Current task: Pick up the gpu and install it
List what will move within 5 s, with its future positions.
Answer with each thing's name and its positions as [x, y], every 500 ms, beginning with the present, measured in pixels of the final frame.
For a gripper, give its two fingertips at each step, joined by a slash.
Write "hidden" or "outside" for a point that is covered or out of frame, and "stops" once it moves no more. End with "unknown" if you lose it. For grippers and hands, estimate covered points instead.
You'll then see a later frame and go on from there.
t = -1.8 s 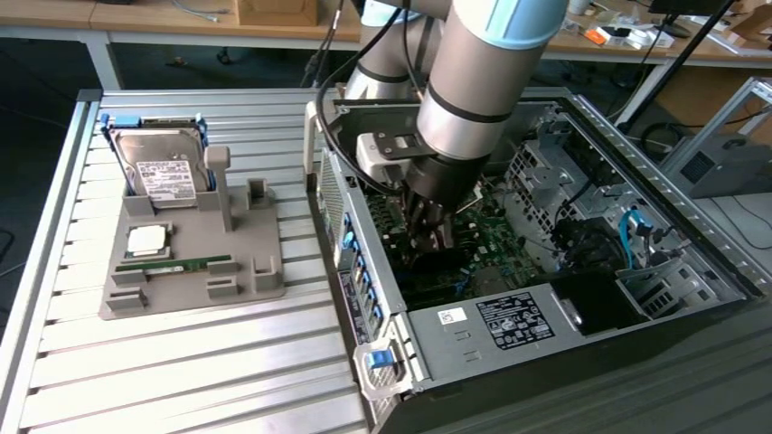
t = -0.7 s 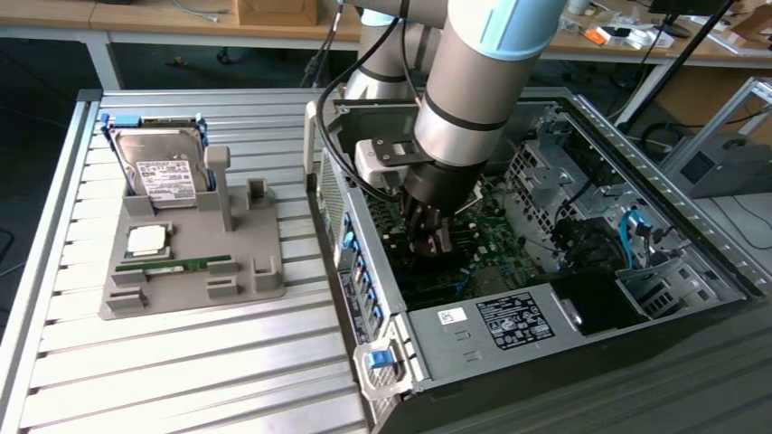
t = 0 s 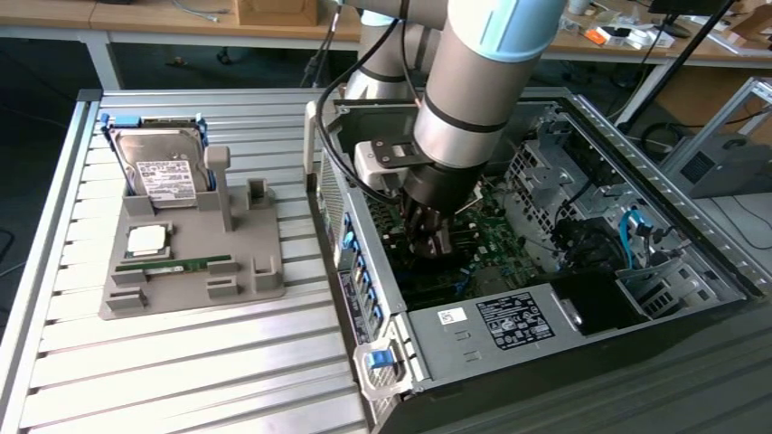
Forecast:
gripper: [406, 256]/[406, 256] [407, 253]/[407, 253] [409, 249]/[409, 249] [407, 245]/[407, 245] [405, 242]/[405, 242] [404, 245]/[404, 245] [403, 247]/[403, 247] [403, 248]/[403, 248] [404, 245]/[404, 245] [407, 235]/[407, 236] [400, 236]/[400, 236]

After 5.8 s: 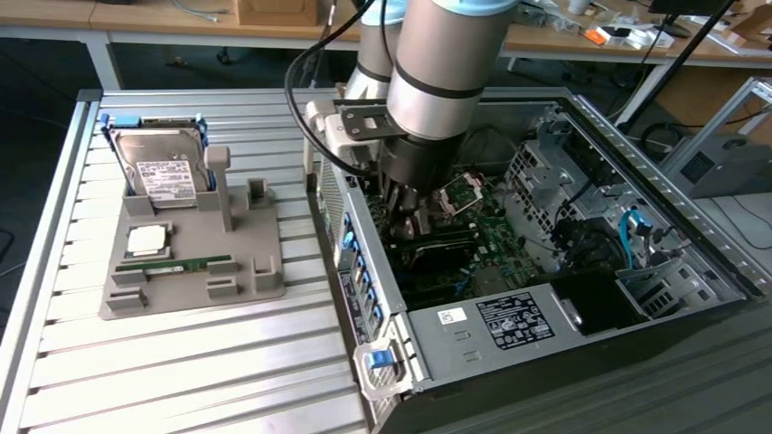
gripper: [389, 237]/[389, 238] [383, 238]/[383, 238] [372, 240]/[372, 240] [395, 241]/[395, 242] [399, 243]/[399, 243] [403, 244]/[403, 244] stops

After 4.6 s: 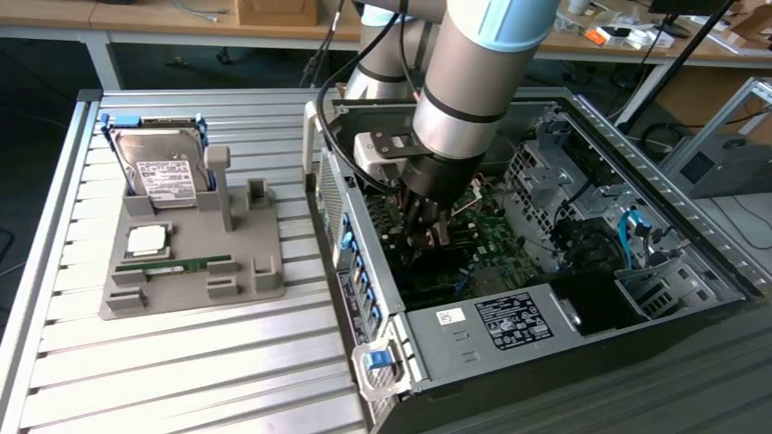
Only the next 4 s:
gripper: [405, 248]/[405, 249] [404, 250]/[404, 250] [404, 251]/[404, 251] [406, 247]/[406, 247] [411, 245]/[411, 245] [423, 243]/[423, 243] [436, 241]/[436, 241] [443, 240]/[443, 240] [448, 239]/[448, 239]

